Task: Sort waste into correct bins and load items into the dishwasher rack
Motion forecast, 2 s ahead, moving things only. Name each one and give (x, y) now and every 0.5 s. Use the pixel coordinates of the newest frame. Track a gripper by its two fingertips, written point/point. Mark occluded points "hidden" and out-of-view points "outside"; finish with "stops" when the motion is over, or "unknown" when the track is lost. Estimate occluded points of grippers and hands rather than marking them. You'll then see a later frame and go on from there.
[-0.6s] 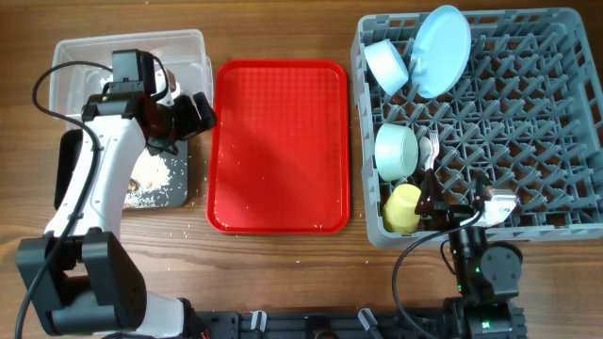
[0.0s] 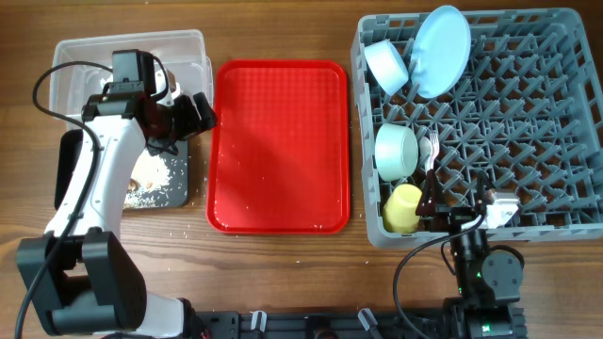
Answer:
robot's left gripper: (177, 137)/(216, 118) (156, 121)/(205, 116) (148, 176)/(197, 172) (155, 182)/(202, 178) (155, 182)/(202, 178)

